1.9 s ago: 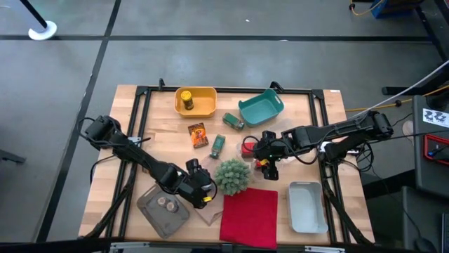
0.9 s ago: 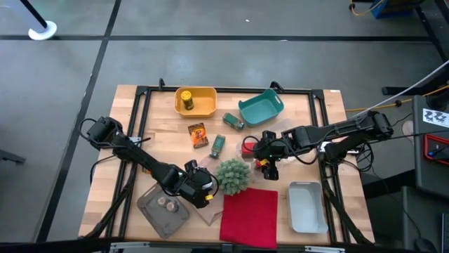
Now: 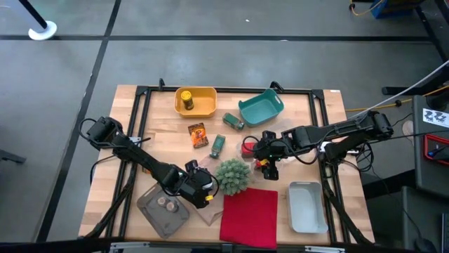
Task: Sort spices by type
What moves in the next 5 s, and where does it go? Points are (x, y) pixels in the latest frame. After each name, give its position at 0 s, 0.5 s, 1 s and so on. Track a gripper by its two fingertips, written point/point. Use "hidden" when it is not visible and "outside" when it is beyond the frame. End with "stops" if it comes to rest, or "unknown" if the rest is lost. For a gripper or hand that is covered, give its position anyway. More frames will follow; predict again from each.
white-capped spice bottle: (206, 188) (206, 185) (203, 179) (204, 169) (214, 157) (217, 153) (219, 151) (220, 150) (222, 149) (229, 138) (240, 114)
robot's left gripper: (208, 177)/(211, 187) (208, 176)/(211, 187) (207, 172)/(209, 183) (208, 161)/(211, 172) (218, 149)/(222, 160) (223, 141)/(228, 152) (224, 140)/(228, 151) (224, 140)/(228, 152) (223, 136)/(226, 151) (214, 136)/(218, 151) (212, 136)/(216, 150)
robot's right gripper: (258, 168)/(258, 153) (258, 168)/(258, 153) (258, 168)/(258, 153) (242, 167)/(243, 151) (232, 159)/(234, 143) (230, 159)/(232, 143) (224, 159)/(226, 143) (225, 156)/(226, 146) (229, 154)/(230, 144) (233, 149)/(235, 140) (241, 116)/(244, 108)

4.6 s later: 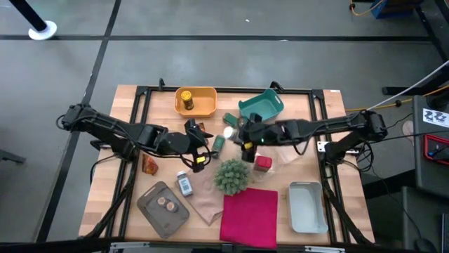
white-capped spice bottle: (231, 135) (243, 107) (251, 91) (252, 93) (248, 97) (247, 99) stops
robot's left gripper: (213, 136)/(217, 151) (213, 132)/(216, 146) (209, 109)/(214, 122) (207, 102)/(213, 115) stops
robot's right gripper: (235, 141)/(237, 132) (243, 109)/(247, 101) (249, 97)/(253, 92) (247, 99)/(252, 94) (245, 103)/(250, 98) (244, 105)/(250, 101) (245, 106)/(250, 101) (243, 107)/(251, 99) (242, 102)/(247, 98) stops

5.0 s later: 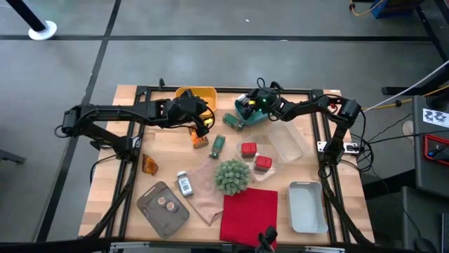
robot's left gripper: (207, 103)/(213, 116) (207, 103)/(213, 116) (208, 103)/(213, 115) (223, 93)/(230, 105) (225, 82)/(233, 89) (232, 86)/(239, 94) (227, 84)/(235, 91) (230, 88)/(237, 95) (232, 89)/(239, 96) stops

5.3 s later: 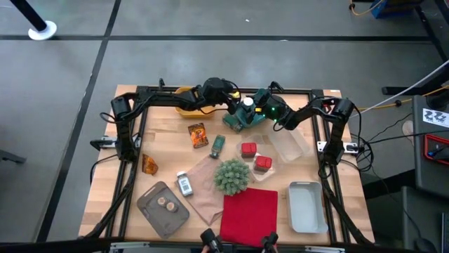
robot's left gripper: (234, 91)/(241, 99) (230, 91)/(236, 101) (219, 102)/(222, 113) (211, 126)/(209, 138) (215, 140)/(206, 148) (219, 149)/(208, 153) (220, 151)/(209, 153) (221, 153)/(210, 154) (220, 156)/(210, 157) (221, 155)/(214, 157) (230, 149)/(224, 153)

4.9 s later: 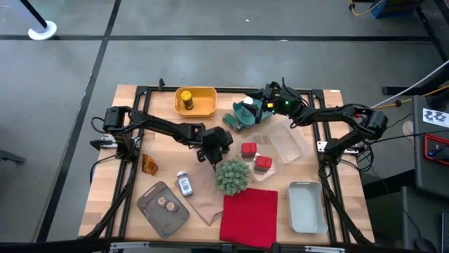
green-capped spice bottle: hidden hidden hidden hidden hidden (250, 115) (251, 115) (252, 115) (254, 115) (256, 116) (263, 116)
robot's left gripper: (228, 150)/(222, 154) (234, 146)/(228, 152) (238, 139)/(233, 146) (242, 131)/(240, 139) (250, 122)/(250, 131) (252, 107)/(255, 116) (254, 104)/(257, 113) (254, 104)/(258, 113) (256, 106)/(259, 115) (257, 108)/(260, 117) (256, 108)/(260, 120)
robot's right gripper: (242, 103)/(246, 94) (242, 103)/(246, 94) (244, 100)/(248, 90) (249, 103)/(252, 92) (261, 112)/(264, 101) (268, 118)/(270, 107) (262, 117)/(264, 105) (253, 121)/(254, 108) (251, 121)/(252, 109) (251, 119)/(252, 110) (260, 117)/(262, 108)

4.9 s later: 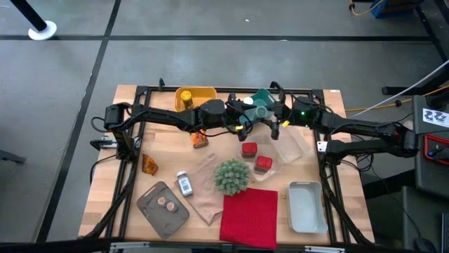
green-capped spice bottle: (260, 116) (274, 116) (279, 122) (280, 125) (280, 128) stops
robot's left gripper: (256, 107)/(260, 119) (253, 104)/(257, 116) (248, 103)/(252, 115) (248, 103)/(252, 115) (248, 103)/(252, 115) (248, 103)/(252, 115) (240, 109)/(243, 121) (213, 122)/(216, 133) (199, 135)/(202, 146) stops
robot's right gripper: (257, 118)/(259, 109) (270, 118)/(273, 111) (276, 125)/(280, 119) (274, 127)/(279, 122) (276, 129)/(281, 123) (275, 131)/(282, 123) (276, 131)/(283, 122) stops

